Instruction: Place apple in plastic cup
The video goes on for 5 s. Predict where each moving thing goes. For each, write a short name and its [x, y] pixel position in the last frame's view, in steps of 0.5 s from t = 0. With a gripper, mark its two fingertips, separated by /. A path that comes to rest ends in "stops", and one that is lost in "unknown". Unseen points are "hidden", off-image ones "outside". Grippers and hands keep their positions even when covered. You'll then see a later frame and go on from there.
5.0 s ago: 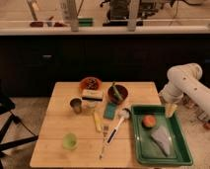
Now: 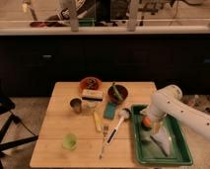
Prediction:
robot's right gripper: [153, 133]/[140, 114] [152, 134]/[139, 115] [152, 135]/[138, 116] [151, 136]/[137, 117] [151, 136]/[138, 117] [153, 133]/[140, 114] [154, 131]/[139, 114] [158, 131]/[139, 118] [161, 129]/[141, 117] [160, 126]/[140, 117] [159, 127]/[138, 118]

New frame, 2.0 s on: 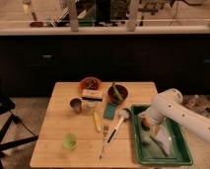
robot's right gripper: [151, 136]/[138, 117] [153, 133]/[140, 114] [154, 131]/[139, 114] [158, 131]/[139, 118] [161, 129]/[141, 117] [160, 126]/[140, 117] [159, 127]/[138, 118] [157, 127]/[137, 120] [155, 126]/[138, 121] [152, 126]/[143, 123] [149, 122]/[146, 122]

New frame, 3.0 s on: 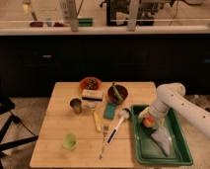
red apple: [149, 121] [149, 120] [149, 120] [149, 119] [149, 119] [149, 118] [149, 117] [149, 117] [148, 116] stops
robot's right gripper: [159, 127]/[138, 118] [157, 127]/[137, 120] [155, 126]/[138, 121] [152, 126]/[143, 123] [149, 122]/[146, 122] [152, 120]/[146, 119] [153, 118]/[146, 117] [154, 118]/[143, 117] [155, 119]/[144, 118] [151, 120]/[142, 119] [150, 119]/[140, 120]

